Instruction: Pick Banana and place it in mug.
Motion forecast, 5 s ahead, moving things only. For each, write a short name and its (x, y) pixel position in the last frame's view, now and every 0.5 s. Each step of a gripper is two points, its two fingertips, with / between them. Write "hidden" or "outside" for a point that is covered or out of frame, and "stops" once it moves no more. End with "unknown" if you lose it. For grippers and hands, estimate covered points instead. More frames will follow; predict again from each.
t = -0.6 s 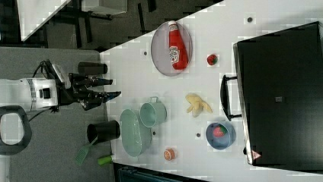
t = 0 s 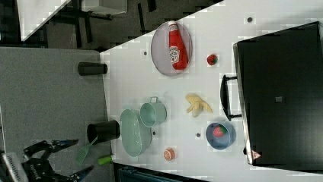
yellow peeled toy banana: (198, 105) (198, 105) (198, 105) (198, 102) (198, 98) (190, 96) (153, 101) (112, 102) (120, 108) (131, 113) (141, 116)
black robot gripper: (79, 141)/(94, 166) (125, 132)/(136, 146) (171, 123)/(177, 126) (188, 115)/(192, 116) (195, 108)/(198, 109) (193, 103)/(196, 104) (157, 109)/(160, 110) (118, 110)/(120, 112) (125, 115)/(127, 117) (134, 119)/(136, 121) (135, 118)/(140, 122)

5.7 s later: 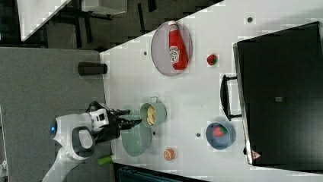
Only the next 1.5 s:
black robot gripper: (130, 111)/(142, 121) (121, 104)/(133, 120) (112, 97)/(124, 119) (107, 94)/(120, 118)

